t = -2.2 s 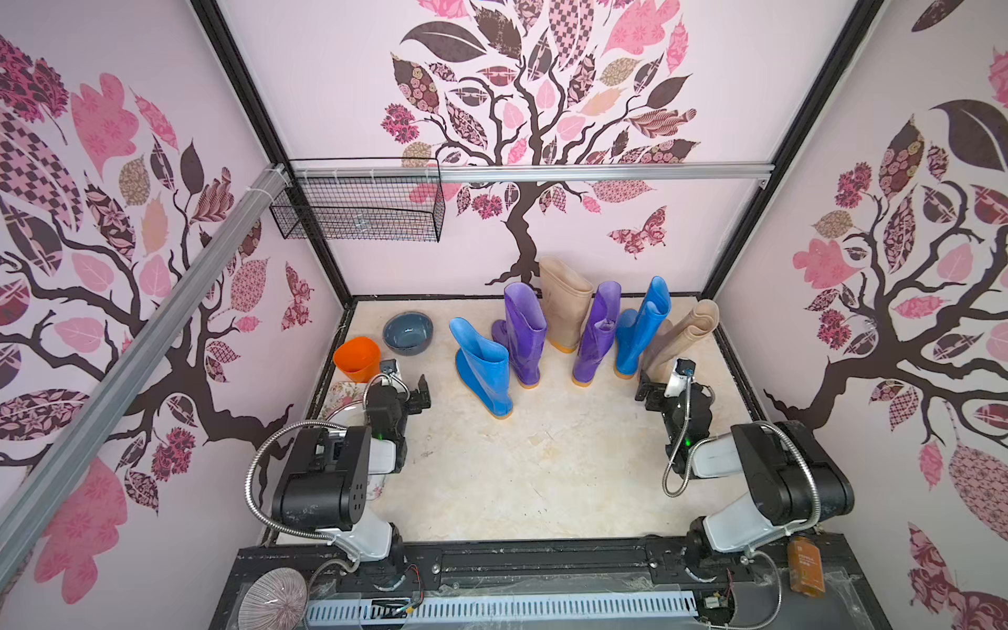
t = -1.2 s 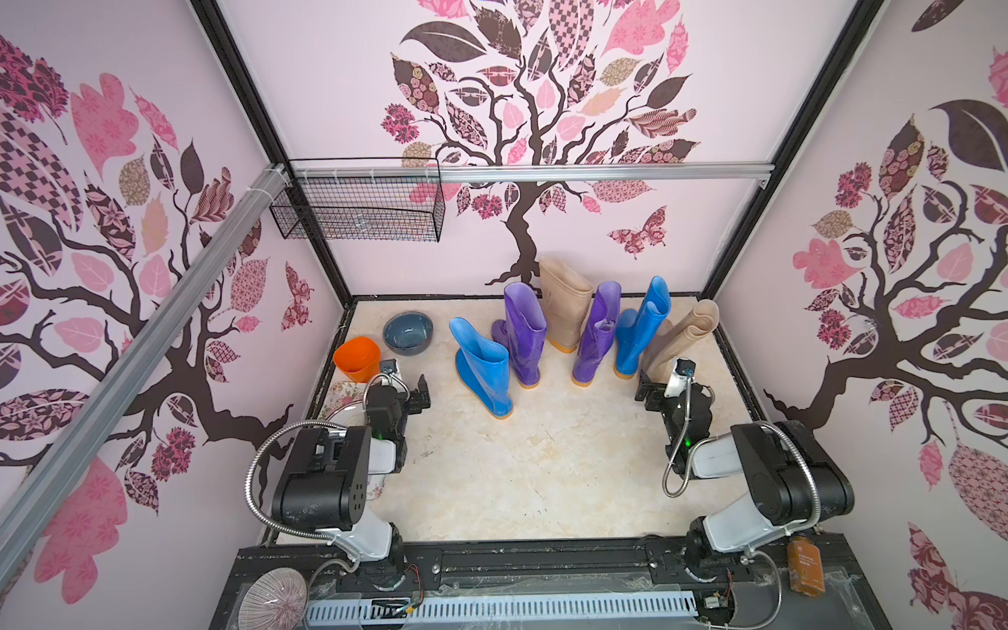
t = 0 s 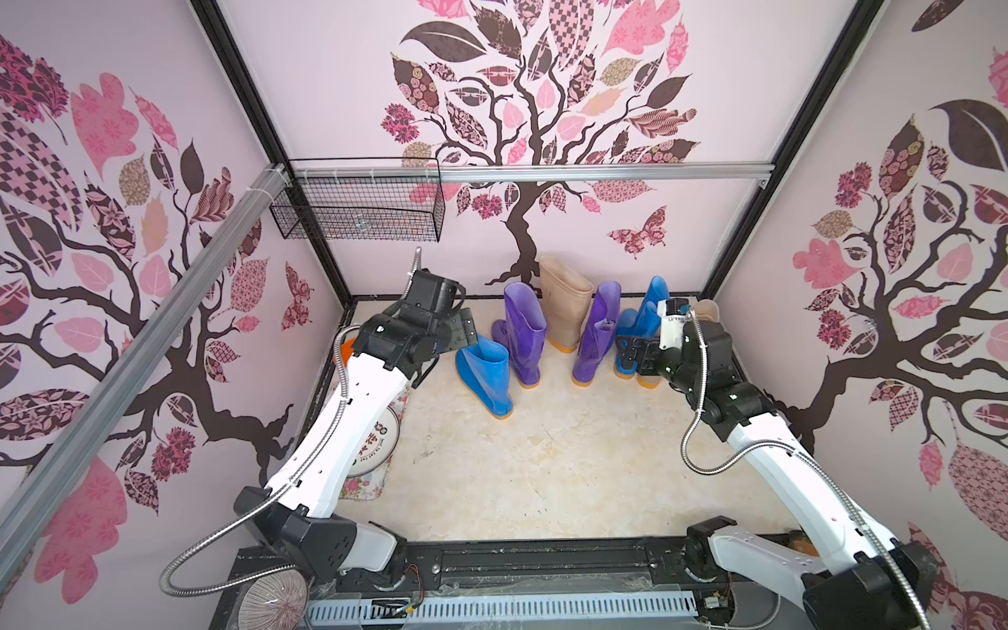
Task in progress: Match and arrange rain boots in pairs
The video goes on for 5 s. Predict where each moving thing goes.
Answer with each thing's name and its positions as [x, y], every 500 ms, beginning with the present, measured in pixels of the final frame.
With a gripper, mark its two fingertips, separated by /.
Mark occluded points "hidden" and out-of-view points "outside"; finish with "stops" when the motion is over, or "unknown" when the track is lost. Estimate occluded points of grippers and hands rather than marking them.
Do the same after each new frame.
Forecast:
blue rain boot: [482, 372] [482, 372] [483, 372] [484, 372] [484, 373] [479, 373] [465, 372] [452, 374] stops
robot's left gripper: [427, 333]/[467, 324] [436, 344]/[477, 329] [449, 337]/[485, 324] [462, 336]/[485, 329] [472, 338]/[478, 336] [475, 335]/[476, 335] [455, 331]/[455, 331] [447, 333]/[448, 333] [442, 341]/[443, 341] [429, 330]/[451, 334] [439, 306]/[472, 314]
robot's right gripper: [616, 338]/[651, 336] [612, 350]/[647, 348] [612, 350]/[647, 348] [613, 350]/[648, 348] [614, 352]/[650, 350] [615, 354]/[650, 352] [617, 345]/[652, 345] [615, 346]/[649, 347] [617, 343]/[651, 344] [632, 319]/[668, 323] [640, 283]/[674, 289]

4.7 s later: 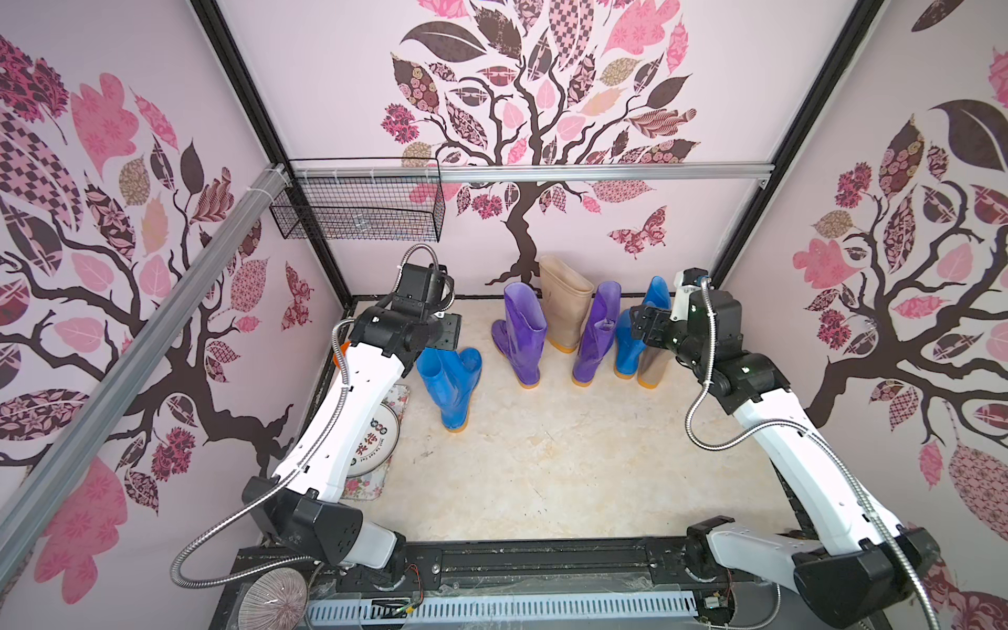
blue rain boot: [638, 329] [638, 329] [638, 329] [638, 329] [637, 331] [637, 342] [634, 368] [599, 405] [556, 419] [521, 402] [496, 383]
robot's left gripper: [425, 322]/[453, 327] [448, 302]/[481, 310] [450, 309]/[484, 318] [447, 311]/[481, 320] [437, 322]/[472, 329] [424, 326]/[461, 330] [421, 331]/[458, 334] [408, 335]/[448, 339] [391, 353]/[433, 353] [395, 355]/[439, 354] [403, 359]/[437, 355]
robot's right gripper: [630, 309]/[666, 313] [640, 274]/[675, 280] [648, 282]/[676, 286] [648, 292]/[666, 294] [656, 292]/[657, 292] [657, 301]/[659, 301] [652, 322]/[654, 322] [617, 357]/[618, 357] [567, 376]/[568, 376] [523, 357]/[524, 356] [490, 323]/[492, 323]

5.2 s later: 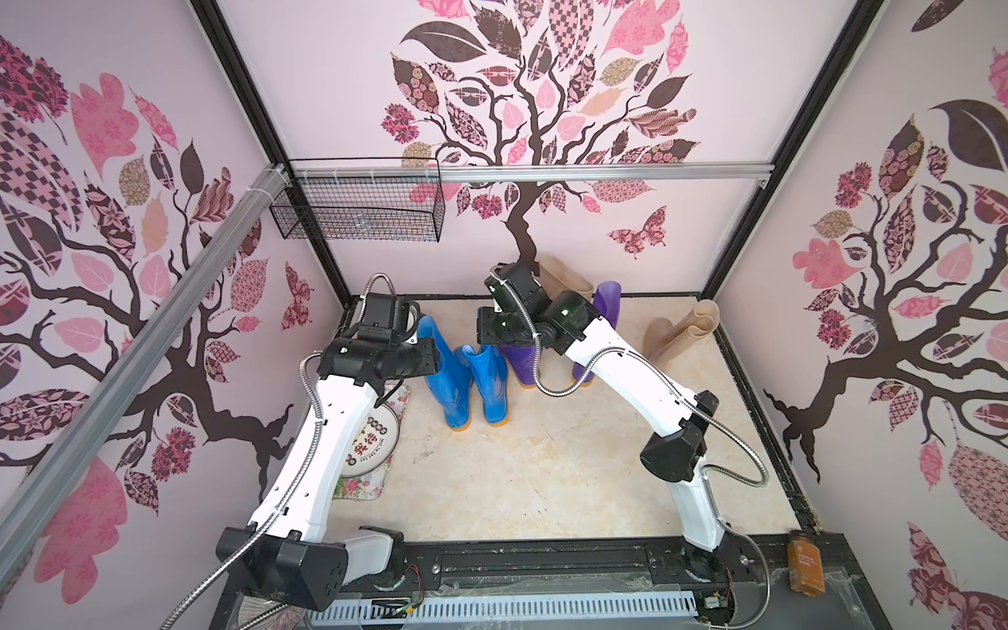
robot's left gripper: [417, 357]/[437, 355] [425, 357]/[429, 357] [420, 356]/[420, 356] [417, 352]/[417, 352] [420, 357]/[421, 357] [408, 354]/[424, 354] [402, 353]/[425, 353] [410, 331]/[437, 331] [420, 326]/[447, 326] [417, 328]/[445, 328] [415, 334]/[443, 334]
robot's right gripper: [482, 322]/[483, 322] [491, 336]/[492, 336] [473, 322]/[474, 322] [469, 332]/[471, 332] [464, 331]/[468, 331] [464, 323]/[493, 325] [466, 323]/[502, 320] [498, 295]/[537, 285] [534, 300]/[574, 286] [516, 315]/[549, 302] [520, 317]/[532, 312]

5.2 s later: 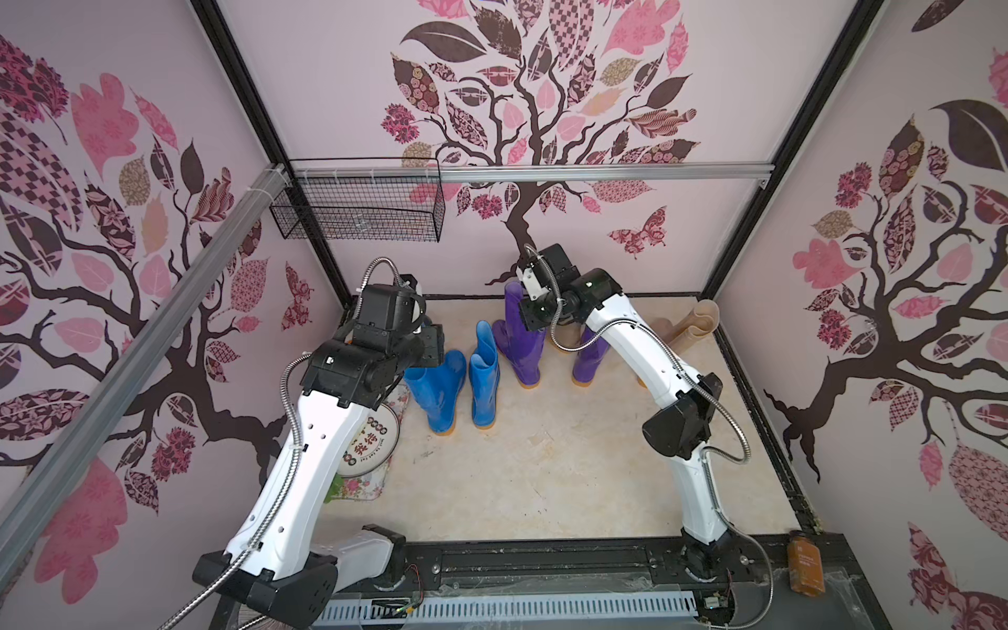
purple rain boot: [521, 335] [527, 342] [543, 356] [550, 372] [570, 383] [604, 401] [625, 409] [627, 400] [627, 394] stops
robot's left gripper: [413, 336]/[441, 336] [411, 338]/[440, 338] [417, 336]/[445, 336] [424, 337]/[451, 336] [435, 334]/[462, 334] [470, 331]/[497, 336] [516, 321]/[544, 332] [554, 324]/[582, 338] [573, 329]/[601, 346] [584, 322]/[612, 338] [589, 329]/[606, 339]
robot's right gripper: [525, 313]/[527, 312] [530, 315]/[531, 314] [546, 326]/[548, 326] [558, 346]/[559, 346] [576, 356]/[578, 356] [612, 378]/[614, 378] [639, 386]/[641, 386] [647, 375]/[649, 375] [639, 378]/[641, 378] [624, 366]/[668, 363] [635, 354]/[682, 353]

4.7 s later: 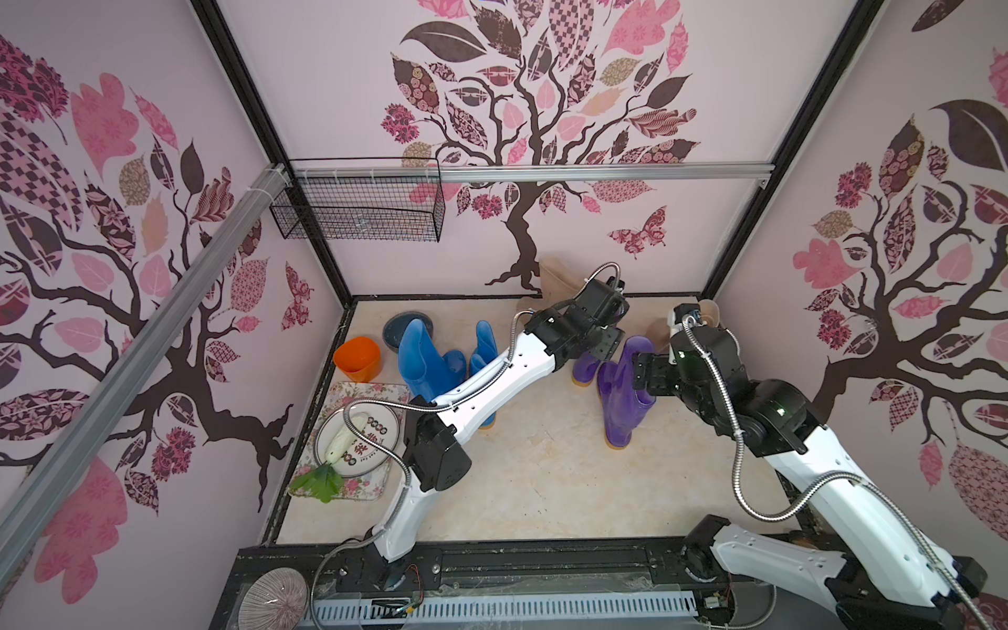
purple rain boot: [597, 335] [595, 339] [580, 352] [557, 369] [561, 376] [564, 381] [567, 386] stops
robot's left gripper: [585, 321]/[611, 336] [599, 334]/[599, 335] [581, 337]/[582, 337] [561, 352]/[561, 352] [571, 363]/[572, 364] [576, 370]/[577, 370] [558, 366]/[587, 377] [547, 328]/[584, 341] [564, 353]/[598, 368] [562, 339]/[601, 352] [563, 354]/[597, 366]
robot's right gripper: [632, 356]/[678, 354] [636, 355]/[682, 354] [631, 361]/[675, 360] [617, 371]/[659, 368] [624, 365]/[663, 363] [627, 364]/[649, 361] [628, 362]/[630, 362] stops

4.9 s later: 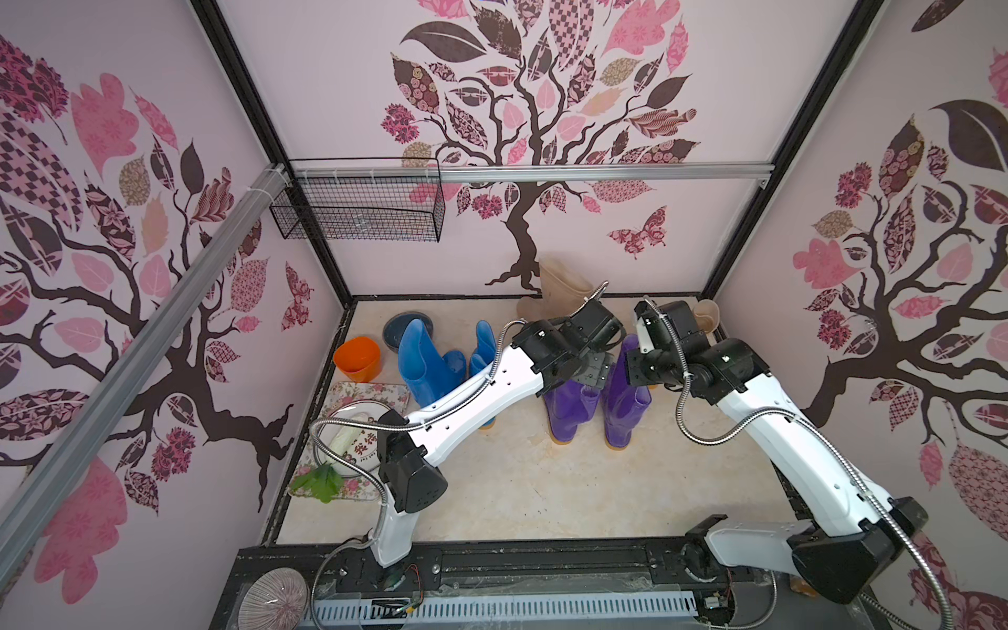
purple rain boot: [624, 394] [621, 392] [603, 384] [587, 384] [570, 381] stops
purple rain boot: [570, 387] [565, 387] [539, 380] [533, 382] [527, 383] stops
robot's left gripper: [562, 354]/[598, 366] [575, 357]/[575, 357] [547, 350]/[547, 350] [536, 351]/[537, 351] [534, 354]/[535, 355] [522, 346]/[537, 349] [510, 330]/[537, 334] [508, 315]/[541, 324] [499, 321]/[532, 333] [490, 322]/[524, 333] [487, 324]/[521, 333]
robot's right gripper: [629, 361]/[631, 361] [625, 360]/[626, 359] [615, 349]/[616, 349] [593, 350]/[594, 350] [567, 342]/[568, 341] [551, 340]/[569, 338] [554, 325]/[592, 318] [570, 277]/[610, 266] [554, 276]/[588, 260] [556, 283]/[578, 272] [563, 279]/[568, 276]

